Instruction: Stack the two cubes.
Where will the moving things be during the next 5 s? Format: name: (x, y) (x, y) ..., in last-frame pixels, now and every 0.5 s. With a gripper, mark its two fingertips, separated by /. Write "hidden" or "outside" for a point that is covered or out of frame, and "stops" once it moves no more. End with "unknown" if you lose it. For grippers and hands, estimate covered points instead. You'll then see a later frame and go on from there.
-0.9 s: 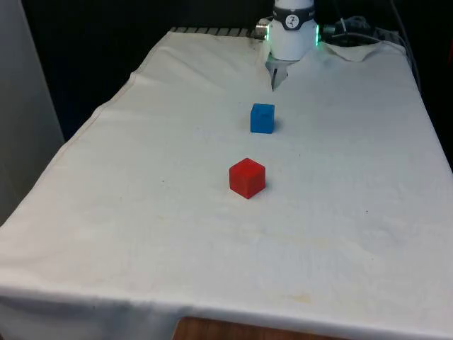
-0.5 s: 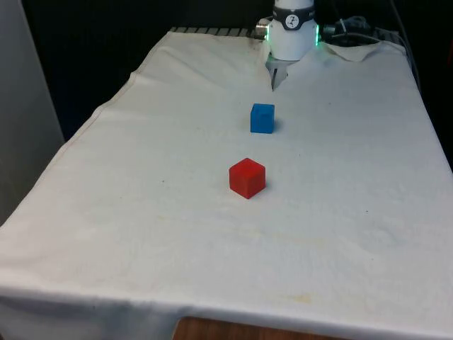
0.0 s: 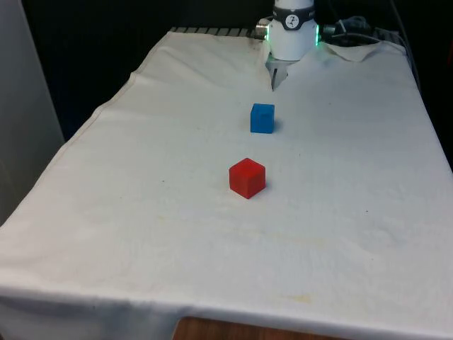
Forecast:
blue cube: (263, 118) (263, 118) (263, 118) (263, 118) (263, 118) (263, 118) (263, 118) (259, 118) (255, 113) (252, 103) (247, 100)
gripper: outside (241, 19)/(291, 23) (247, 42)/(294, 44) (247, 63)/(291, 66) (238, 84)/(280, 87) (237, 99)/(278, 102) (236, 113)/(277, 118) (241, 119)/(271, 122) (242, 117)/(268, 120) (238, 107)/(265, 109) (232, 104)/(261, 107)

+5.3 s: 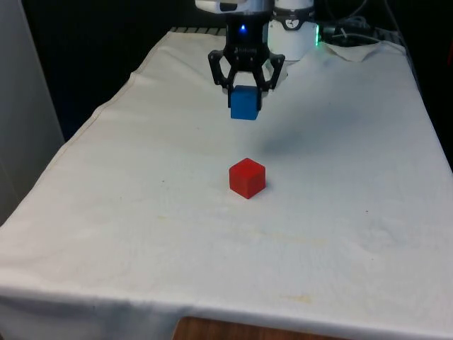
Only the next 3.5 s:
blue cube: (244, 103) (241, 117) (243, 132) (244, 144) (245, 153) (246, 157) stops
gripper: (229, 107)/(259, 110) (225, 121)/(256, 125) (226, 137)/(259, 141) (228, 149)/(260, 154) (229, 158)/(261, 162) (229, 161)/(261, 166) (229, 162)/(261, 166) (224, 157)/(268, 163)

